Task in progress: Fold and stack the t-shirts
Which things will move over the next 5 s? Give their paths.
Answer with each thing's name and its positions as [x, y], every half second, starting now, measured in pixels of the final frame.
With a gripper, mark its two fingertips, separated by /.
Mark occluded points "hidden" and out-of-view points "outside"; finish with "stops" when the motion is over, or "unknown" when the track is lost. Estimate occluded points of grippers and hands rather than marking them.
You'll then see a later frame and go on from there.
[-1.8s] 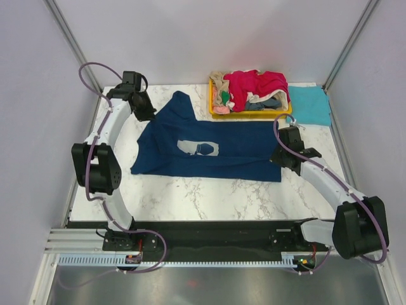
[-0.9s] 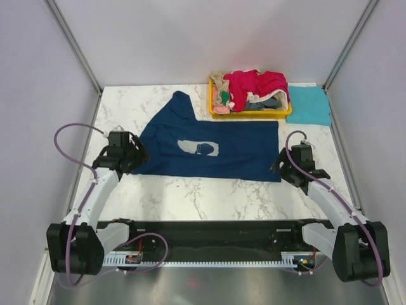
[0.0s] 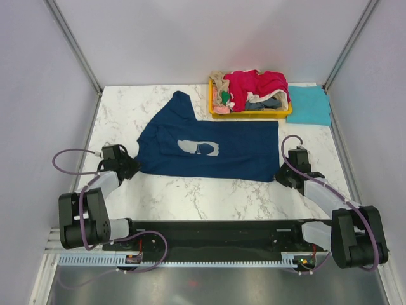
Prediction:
navy blue t-shirt: [205, 145] [201, 131] [211, 150] [215, 158] [215, 163] stops
robot's left gripper: [136, 169]/[140, 164] [130, 140]/[130, 140] [139, 180]/[140, 178] [143, 180]/[143, 179] [145, 186]/[146, 183] [131, 170]/[142, 156] [155, 98]/[165, 90] [176, 105]/[183, 99] [180, 108]/[188, 104] [172, 109]/[182, 106] [179, 111]/[179, 111]
robot's right gripper: [274, 178]/[274, 178] [282, 147]/[282, 147] [286, 181]/[286, 181] [288, 182]/[288, 182] [286, 191]/[289, 195] [280, 164]/[294, 179] [261, 154]/[276, 164] [263, 159]/[280, 167] [264, 164]/[281, 172] [264, 168]/[281, 176] [262, 160]/[278, 169]

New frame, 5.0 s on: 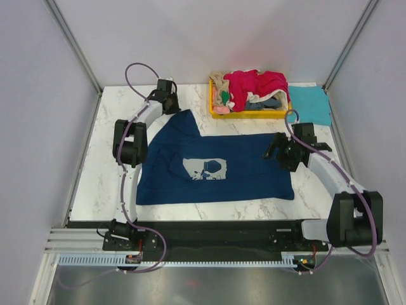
navy blue t-shirt: [213, 165] [213, 165] [213, 165] [213, 165] [213, 165] [214, 165] [216, 171] [215, 174] stops
robot's left gripper: [178, 112]/[178, 112] [177, 113]/[177, 113] [177, 113]/[177, 113] [177, 113]/[177, 113] [170, 109]/[170, 109] [159, 118]/[159, 118] [154, 148]/[154, 148] [149, 168]/[149, 168] [144, 173]/[144, 173] [137, 178]/[147, 173] [140, 173]/[154, 166]
robot's right gripper: [262, 157]/[278, 166] [277, 128]/[288, 135] [282, 132]/[291, 138] [284, 132]/[284, 132] [284, 131]/[284, 131] [285, 131]/[285, 131] [287, 137]/[287, 137] [293, 144]/[293, 144] [291, 155]/[291, 155] [287, 157]/[296, 166] [271, 138]/[286, 147]

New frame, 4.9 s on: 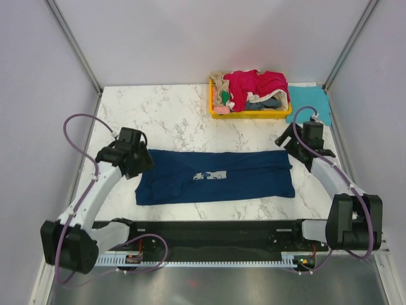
navy blue t-shirt: [215, 177] [214, 176] [199, 173] [188, 170] [187, 171] [187, 170] [196, 148] stops
robot's left gripper: [138, 174]/[151, 167] [152, 170]/[163, 164] [160, 133]/[168, 127] [171, 96]/[186, 88] [143, 151]/[161, 145] [139, 161]/[156, 156] [140, 162]/[157, 157] [144, 163]/[160, 158] [162, 190]/[177, 185] [169, 202]/[182, 198] [177, 202]/[187, 199]
robot's right gripper: [277, 141]/[291, 152] [259, 154]/[272, 160] [216, 190]/[230, 193] [192, 156]/[211, 156] [166, 133]/[178, 130] [164, 134]/[173, 131] [184, 106]/[195, 109] [169, 95]/[186, 95] [208, 132]/[225, 130] [224, 192]/[237, 190] [224, 201]/[231, 200]

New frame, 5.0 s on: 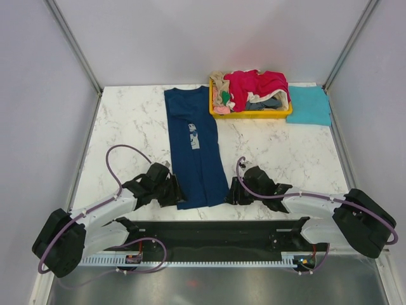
navy blue t-shirt: [196, 147] [195, 150] [193, 147] [190, 139] [190, 134] stops
robot's left gripper: [177, 202]/[187, 199] [181, 205]/[181, 205] [177, 203]/[177, 203] [170, 158]/[170, 158] [167, 140]/[167, 140] [168, 128]/[168, 128] [167, 122]/[170, 120] [151, 119]/[162, 108] [157, 162]/[169, 152] [162, 166]/[173, 158] [174, 164]/[174, 164]
robot's right gripper: [224, 201]/[230, 200] [227, 203]/[227, 203] [225, 201]/[225, 201] [209, 151]/[209, 151] [207, 134]/[207, 134] [207, 122]/[207, 122] [200, 120]/[209, 120] [210, 112]/[225, 113] [211, 155]/[221, 156] [215, 158]/[215, 158] [215, 160]/[215, 160]

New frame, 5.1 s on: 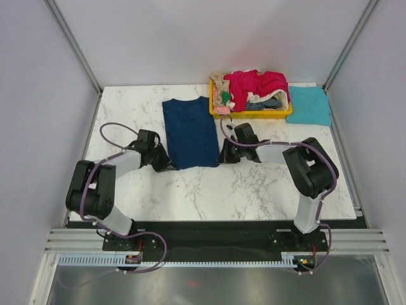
navy blue t-shirt: [191, 133] [196, 156] [199, 169] [198, 166] [198, 164] [197, 155] stops
robot's left gripper: [175, 167]/[175, 167] [176, 186]/[176, 186] [169, 188]/[169, 188] [170, 165]/[170, 165] [170, 148]/[170, 148] [172, 141]/[175, 139] [165, 117]/[177, 111] [180, 166]/[186, 163] [178, 163]/[187, 159] [159, 151]/[173, 149] [151, 168]/[165, 167]
robot's right gripper: [217, 162]/[217, 162] [229, 186]/[229, 186] [232, 187]/[232, 187] [231, 162]/[231, 162] [228, 149]/[228, 149] [222, 141]/[229, 141] [221, 129]/[232, 129] [212, 175]/[212, 175] [209, 173]/[217, 174] [216, 151]/[230, 152] [213, 144]/[226, 145]

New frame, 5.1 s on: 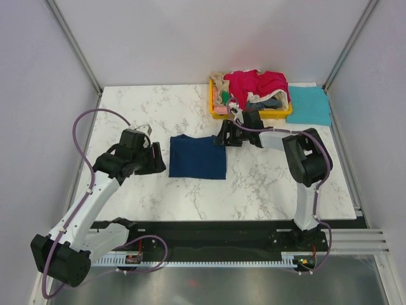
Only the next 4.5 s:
navy blue t-shirt: [198, 158] [214, 153] [255, 139] [299, 127] [303, 107] [306, 91] [306, 98] [311, 106] [313, 103] [316, 103]
robot's right gripper: [214, 144]/[224, 145] [219, 152]/[219, 152] [267, 123]/[267, 123] [311, 105]/[311, 105] [320, 72]/[320, 72] [319, 73]/[319, 73] [324, 82]/[324, 82] [318, 100]/[318, 100] [330, 87]/[330, 87] [323, 87]/[338, 96]

